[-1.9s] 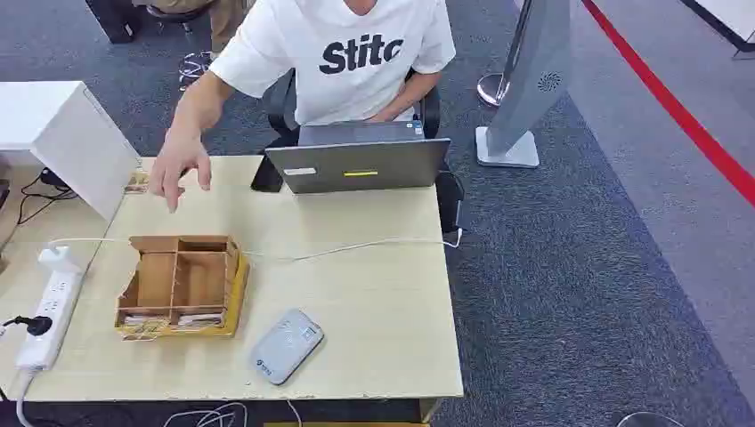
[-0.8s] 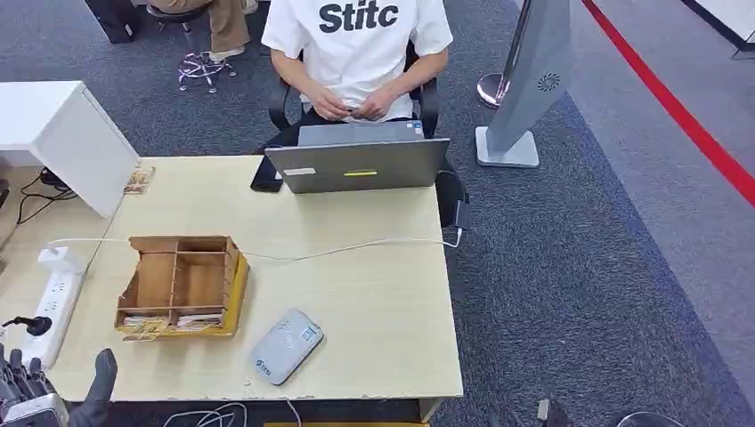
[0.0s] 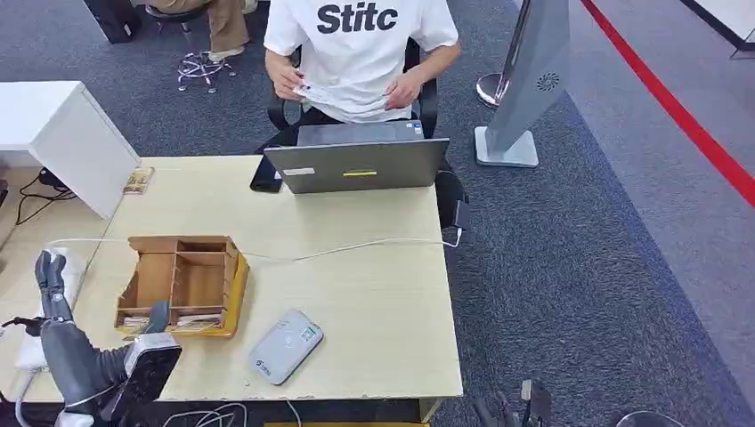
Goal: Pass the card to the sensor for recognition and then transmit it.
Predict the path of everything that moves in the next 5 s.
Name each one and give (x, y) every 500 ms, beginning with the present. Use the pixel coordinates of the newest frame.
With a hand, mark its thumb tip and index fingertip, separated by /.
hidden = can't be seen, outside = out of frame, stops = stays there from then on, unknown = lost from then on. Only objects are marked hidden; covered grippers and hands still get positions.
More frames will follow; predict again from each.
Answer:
white ID card: (306, 90) (203, 176) (187, 196) (172, 206) (211, 244) (238, 280) (259, 307) (280, 319) (283, 317) (247, 284) (203, 244)
left robot hand: (162, 302)/(60, 256) (198, 265)/(132, 206) (185, 237)/(157, 203) (171, 217)/(168, 199) (210, 253)/(213, 236) (241, 288)/(244, 272) (262, 316)/(267, 298) (280, 328)/(286, 312) (281, 327)/(288, 310) (244, 295)/(249, 278) (198, 256)/(201, 238)
right robot hand: (477, 400)/(499, 393) (465, 396)/(487, 383) (460, 398)/(480, 376) (457, 399)/(475, 370) (457, 399)/(475, 371) stops
human hand on the left: (302, 75)/(303, 87) (210, 165)/(186, 166) (192, 186)/(180, 192) (173, 191)/(173, 201) outside outside outside outside (216, 165)/(215, 176) (199, 192)/(208, 204) (177, 226)/(201, 238)
human hand on the right: (387, 91)/(386, 107) (396, 105)/(395, 118) (394, 110)/(395, 120) (393, 113)/(395, 121) outside outside outside outside (389, 113)/(388, 121) stops

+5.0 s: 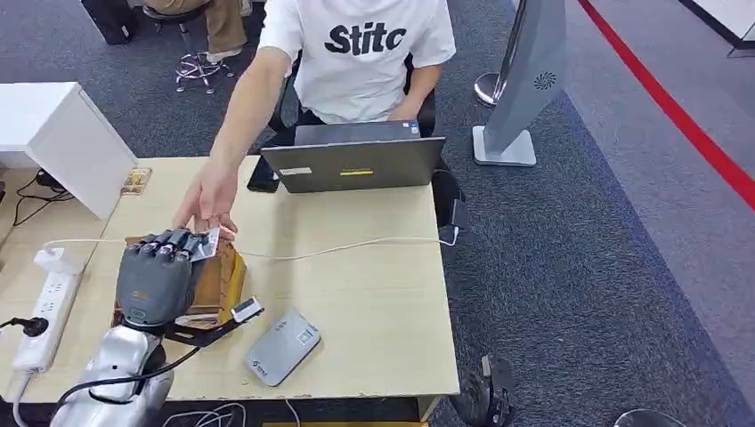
white ID card: (203, 244) (204, 221) (205, 197) (208, 188) (207, 186) (207, 183) (210, 185) stops
tan patterned card: (198, 320) hidden hidden hidden hidden hidden (198, 320) (198, 320) (198, 320) (174, 297) (143, 269)
left robot hand: (198, 256)/(201, 238) (217, 271)/(215, 236) (236, 286)/(229, 233) (245, 307)/(237, 245) (246, 328)/(237, 264) (230, 343)/(228, 275) (212, 354)/(214, 285) (197, 352)/(199, 286) (193, 340)/(196, 292) (172, 309)/(173, 278) (146, 274)/(144, 259)
right robot hand: (452, 399)/(472, 375) (453, 399)/(473, 375) (454, 399)/(474, 375) (455, 398)/(475, 375) (457, 396)/(479, 376) (460, 391)/(486, 377) (462, 387)/(488, 378) (460, 386)/(484, 377) (459, 389)/(482, 374) (458, 392)/(480, 373) (458, 395)/(478, 372)
human hand on the left: (177, 226)/(201, 238) (186, 206)/(196, 216) (196, 185)/(191, 193) (202, 179)/(193, 186) (204, 178)/(199, 190) (204, 177)/(196, 186) (208, 181)/(195, 190) (209, 184)/(198, 192) (209, 184)/(198, 192) (204, 180)/(190, 188) (197, 176)/(179, 182)

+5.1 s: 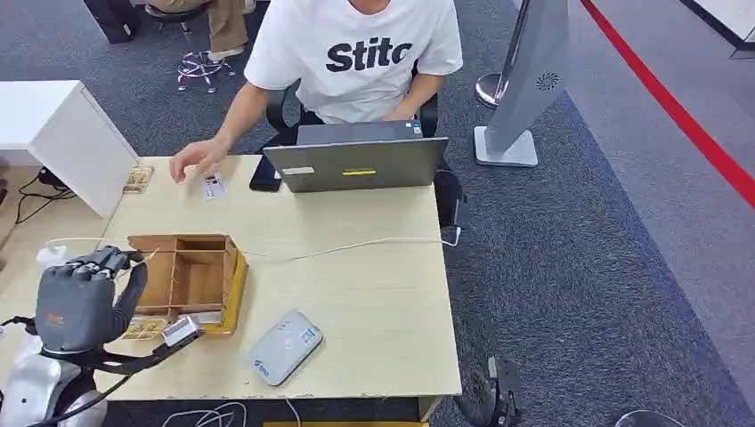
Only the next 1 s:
tan patterned card: (137, 263) (131, 223) (126, 182)
left robot hand: (140, 267)/(138, 255) (133, 229)/(130, 215) (126, 191)/(122, 175)
human hand on the left: (196, 175)/(177, 180) (164, 169)/(154, 177) (133, 163)/(132, 174)

